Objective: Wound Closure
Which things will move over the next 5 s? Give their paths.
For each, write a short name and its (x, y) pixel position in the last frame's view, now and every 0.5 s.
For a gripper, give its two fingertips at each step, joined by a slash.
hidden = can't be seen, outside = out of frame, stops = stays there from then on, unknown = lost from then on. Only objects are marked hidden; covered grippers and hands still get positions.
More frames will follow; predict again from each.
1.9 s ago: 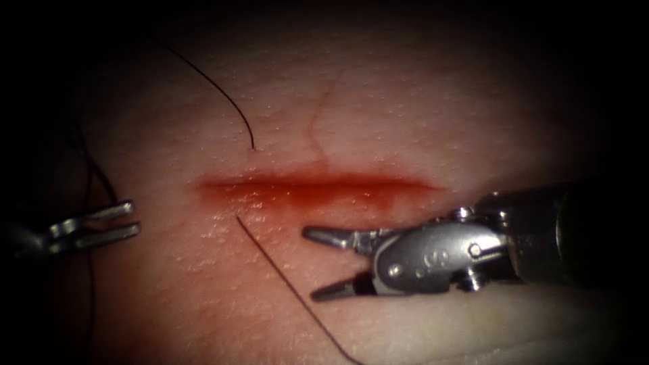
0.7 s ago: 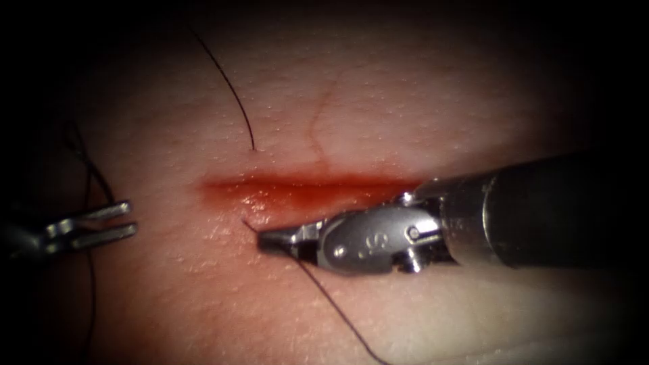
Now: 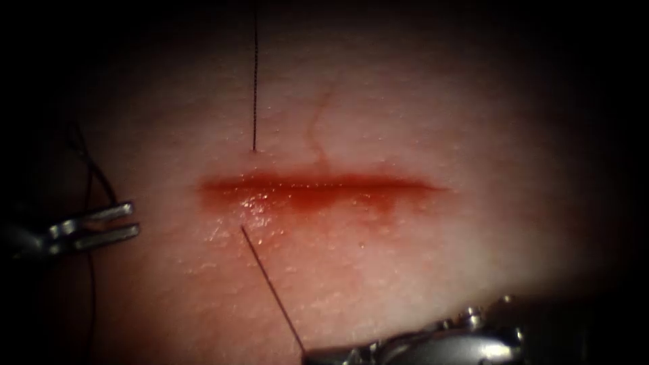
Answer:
black suture thread: (253, 246) (245, 253) (262, 266) (264, 266) (284, 241) (274, 272) (256, 278) (253, 278) stops
right gripper: (303, 356)/(304, 364) (308, 364)/(316, 364) (281, 250)/(297, 316) (225, 207)/(240, 268) (233, 215)/(234, 224) (267, 270)/(268, 280) (272, 348)/(274, 358) (277, 349)/(282, 360) (282, 350)/(290, 363) (288, 328)/(294, 344) (299, 212)/(286, 237)

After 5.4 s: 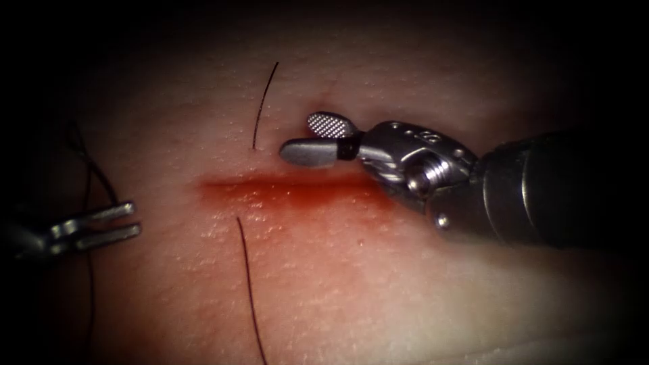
curved suture needle: (103, 185) (103, 185) (103, 185) (103, 185) (103, 185) (105, 173) (108, 155) (118, 121) (133, 94) (149, 72) (182, 84)
left gripper: (134, 208)/(140, 230) (133, 208)/(139, 231) (133, 209)/(138, 231) (130, 209)/(136, 231) (129, 209)/(135, 231) (131, 194)/(137, 216) (134, 170)/(140, 191) (148, 130)/(153, 150) (167, 98)/(170, 115) (183, 66)/(186, 81) (167, 43)/(193, 116)
right gripper: (308, 120)/(280, 152) (285, 102)/(262, 124) (267, 89)/(249, 102) (250, 78)/(233, 90) (231, 70)/(223, 78) (231, 63)/(223, 76) (237, 51)/(219, 75) (297, 33)/(278, 63) (353, 34)/(335, 67) (362, 44)/(345, 77) (360, 46)/(344, 80)

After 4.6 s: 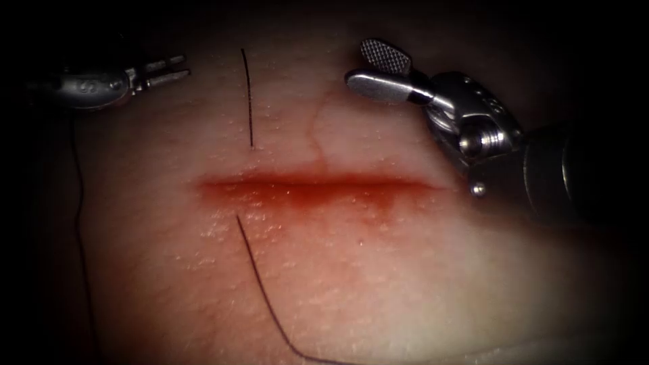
black suture thread: (253, 268) (250, 268) (250, 268) (250, 268) (250, 268) (250, 268) (250, 268) (250, 268) (219, 270) (203, 266) (205, 261)
curved suture needle: (152, 67) (190, 88) stops
left gripper: (186, 58)/(190, 73) (162, 40)/(194, 127) (176, 84)/(190, 132) (162, 126)/(176, 188) (188, 220)/(194, 299) (253, 305)/(257, 335) (306, 321)/(309, 330) (312, 325)/(313, 339) (267, 293)/(269, 305) (237, 266)/(238, 278) (239, 256)/(240, 269)
right gripper: (361, 45)/(345, 78) (360, 47)/(344, 80) (358, 63)/(345, 101) (380, 77)/(365, 129) (379, 99)/(369, 160) (379, 99)/(368, 159) (377, 99)/(367, 160) (374, 100)/(365, 161) (342, 129)/(341, 197) (224, 169)/(238, 241) (186, 193)/(191, 223)

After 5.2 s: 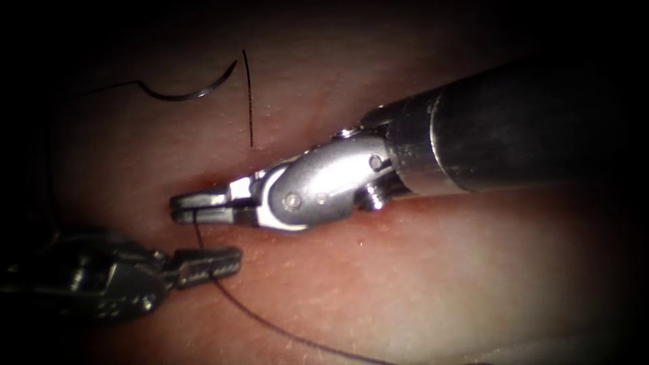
black suture thread: (206, 260) (231, 245) (239, 235) (235, 235) (216, 248) (211, 243) (210, 237) (213, 233) (213, 225) (213, 215) (215, 203)
left gripper: (240, 252)/(240, 266) (229, 180)/(228, 311) (300, 213)/(287, 323) (307, 244)/(293, 321) (221, 270)/(218, 301) (94, 240)/(95, 252) (105, 241)/(106, 253) (132, 253)/(134, 266) (145, 227)/(147, 240) (158, 190)/(159, 202) (185, 176)/(185, 187)
right gripper: (170, 203)/(172, 216) (188, 163)/(189, 175) (189, 149)/(190, 161) (196, 144)/(197, 155) (213, 152)/(214, 163) (230, 165)/(231, 177) (225, 147)/(225, 158) (229, 105)/(228, 117) (164, 127)/(164, 137) (149, 137)/(148, 148) (143, 133)/(142, 146)

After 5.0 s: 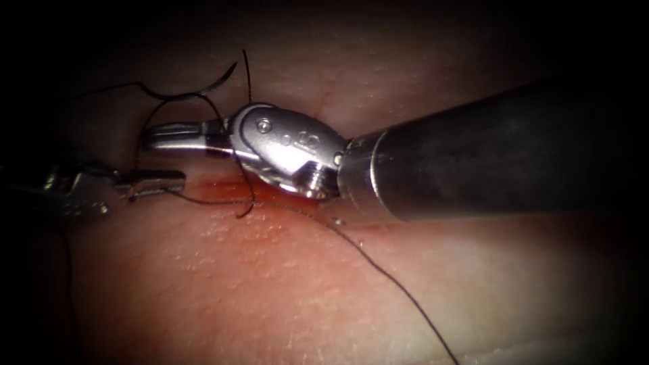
black suture thread: (215, 203) (221, 218) (223, 228) (218, 213) (222, 191) (218, 184) (213, 183) (211, 179) (211, 173) (204, 180) (193, 195)
left gripper: (185, 176)/(185, 187) (219, 204)/(219, 213) (214, 236)/(213, 244) (186, 176)/(186, 187) (197, 120)/(196, 131) (204, 106)/(203, 118) (186, 123)/(185, 133) (169, 139)/(168, 148) (164, 153)/(162, 163) (153, 165)/(151, 175) (138, 176)/(136, 187)
right gripper: (143, 133)/(142, 146) (151, 87)/(147, 154) (162, 98)/(163, 163) (166, 146)/(176, 186) (161, 181)/(172, 215) (149, 187)/(164, 231) (146, 165)/(162, 219) (154, 149)/(165, 191) (163, 139)/(166, 160) (174, 131)/(176, 155) (187, 124)/(191, 167)

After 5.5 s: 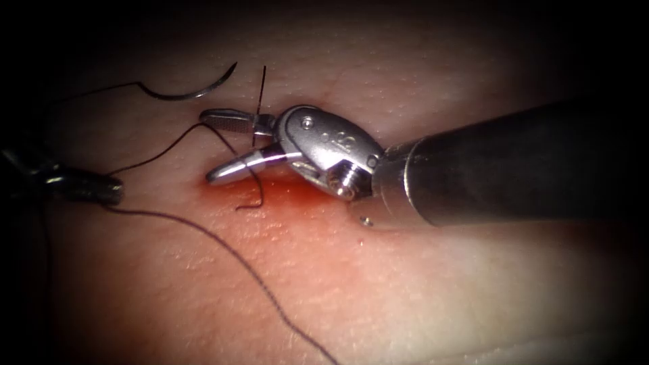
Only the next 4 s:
black suture thread: (182, 211) (187, 203) (211, 213) (208, 228) (210, 217) (211, 206) (213, 195) (217, 185) (224, 182)
left gripper: (123, 187)/(121, 199) (126, 170)/(124, 182) (189, 198)/(187, 208) (203, 250)/(201, 261) (202, 216)/(199, 226) (201, 181)/(197, 191) (200, 146)/(196, 156) (184, 170)/(180, 180) (181, 188)/(177, 198)
right gripper: (200, 117)/(207, 179) (190, 152)/(189, 162) (160, 149)/(159, 161) (192, 81)/(182, 143) (180, 121)/(182, 177) (169, 162)/(181, 211) (157, 202)/(180, 244) (165, 154)/(176, 191) (172, 146)/(181, 178)

